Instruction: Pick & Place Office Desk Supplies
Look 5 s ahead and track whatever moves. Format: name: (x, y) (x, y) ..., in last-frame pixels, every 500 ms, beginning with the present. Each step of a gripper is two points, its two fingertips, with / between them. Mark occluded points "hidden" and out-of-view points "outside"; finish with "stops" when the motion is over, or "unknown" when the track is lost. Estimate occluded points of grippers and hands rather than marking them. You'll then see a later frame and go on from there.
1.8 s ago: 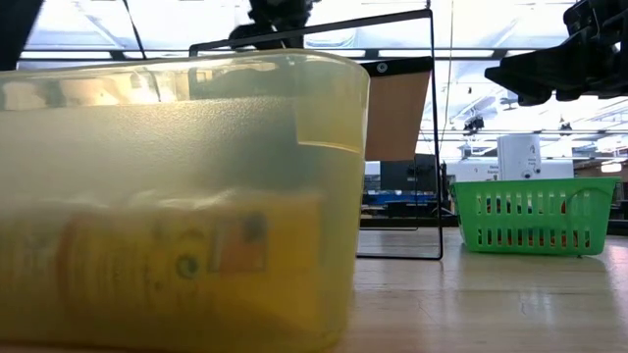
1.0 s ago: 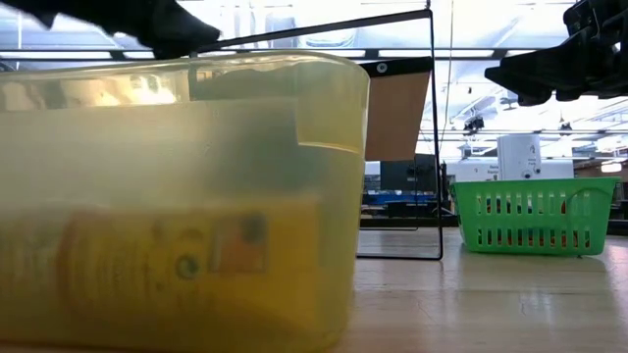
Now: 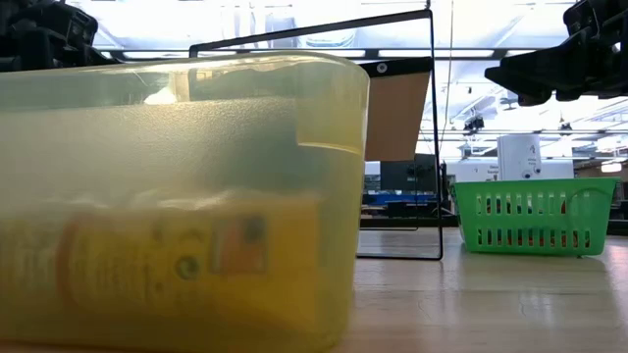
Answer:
green plastic basket: (534, 216) (534, 216) (534, 216) (534, 216) (534, 216) (534, 216) (534, 216) (534, 216) (532, 181) (530, 146) (528, 111)
robot's left gripper: (168, 64)/(160, 60) (167, 90)/(157, 88) (166, 95)/(156, 94) stops
robot's right gripper: (499, 66)/(485, 74) (499, 66)/(485, 74) (499, 66)/(485, 74) (499, 66)/(485, 74) (494, 67)/(483, 76) (487, 93)/(477, 101) (503, 163)/(496, 167) (506, 207)/(498, 204) (505, 209)/(501, 207) (499, 192)/(499, 192) (497, 108)/(497, 108)

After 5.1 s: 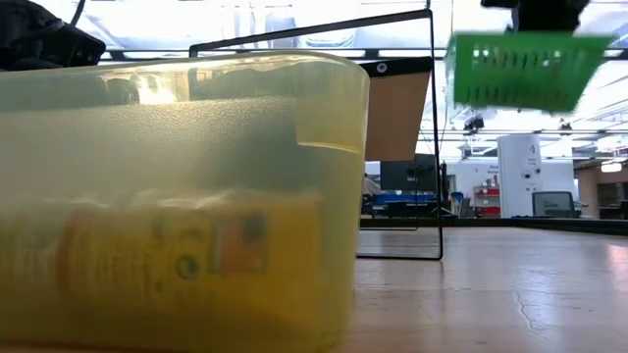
green plastic basket: (524, 71) (473, 82) (423, 92) (389, 101) (379, 106) (378, 106) (377, 107) (380, 113) stops
robot's right gripper: (497, 88)/(497, 88) (458, 50)/(458, 50) (422, 85)/(422, 86) (405, 104)/(405, 104) (401, 108)/(401, 109) (402, 106)/(402, 106) (403, 106)/(403, 106) (403, 105)/(404, 108) (408, 94)/(409, 100) (416, 35)/(414, 41) (443, 42)/(440, 48)

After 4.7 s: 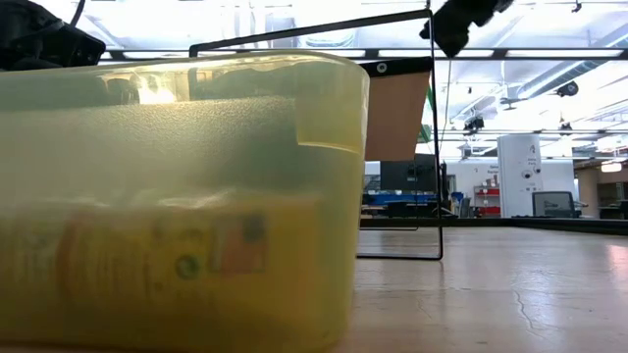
robot's right gripper: (423, 25)/(420, 31) (450, 63)/(448, 68) (447, 100)/(446, 102) (442, 108)/(442, 110) (429, 113)/(430, 114) (422, 120)/(424, 121) (414, 125)/(417, 126) (433, 123)/(434, 124) (460, 106)/(458, 108) (472, 119)/(470, 121) (475, 129)/(473, 130)

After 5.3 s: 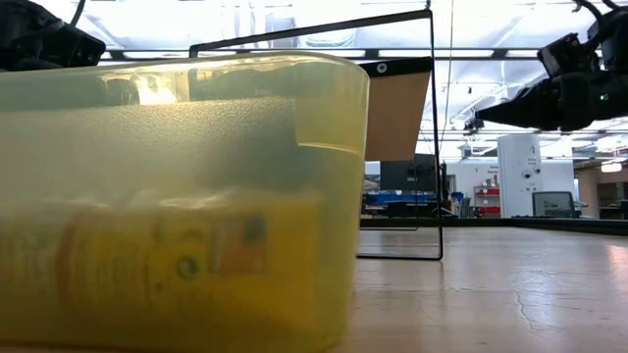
translucent yellow plastic bin: (179, 204) (179, 204) (179, 204) (179, 204) (179, 204) (179, 204) (179, 204) (179, 204) (179, 204) (169, 204) (165, 204)
robot's left gripper: (166, 99)/(155, 98) (166, 99)/(156, 98) (166, 99)/(156, 98) (166, 99)/(156, 98) (167, 78)/(157, 70) (166, 75)/(164, 61) (129, 18)/outside (92, 27)/(114, 10) (76, 81)/(98, 70) (14, 138)/(32, 131) (7, 164)/(25, 156)
robot's right gripper: (477, 117)/(475, 118) (479, 102)/(477, 104) stops

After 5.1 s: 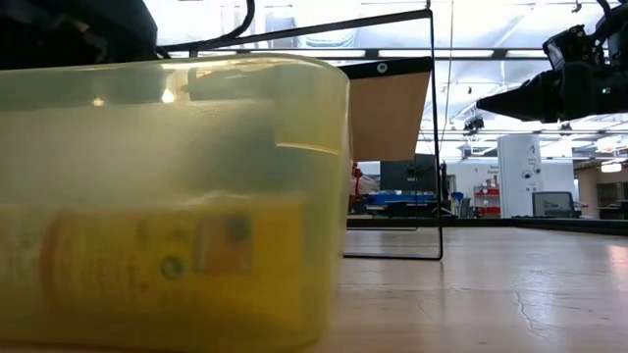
translucent yellow plastic bin: (165, 204) (124, 185) (153, 90) (176, 31) (184, 9) (188, 0) (226, 8) (270, 27) (289, 41) (303, 44) (302, 45)
robot's left gripper: (0, 181)/(17, 174) outside outside outside outside outside outside (218, 43)/(220, 41) (232, 62)/(234, 60) (246, 67)/(249, 65) (241, 72)/(244, 70)

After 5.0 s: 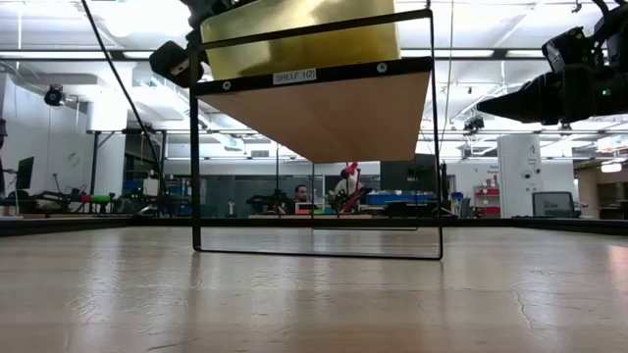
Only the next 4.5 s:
robot's left gripper: (241, 72)/(244, 70) (239, 73)/(250, 65) (236, 44)/(257, 20) outside outside outside outside (23, 7)/(22, 7) stops

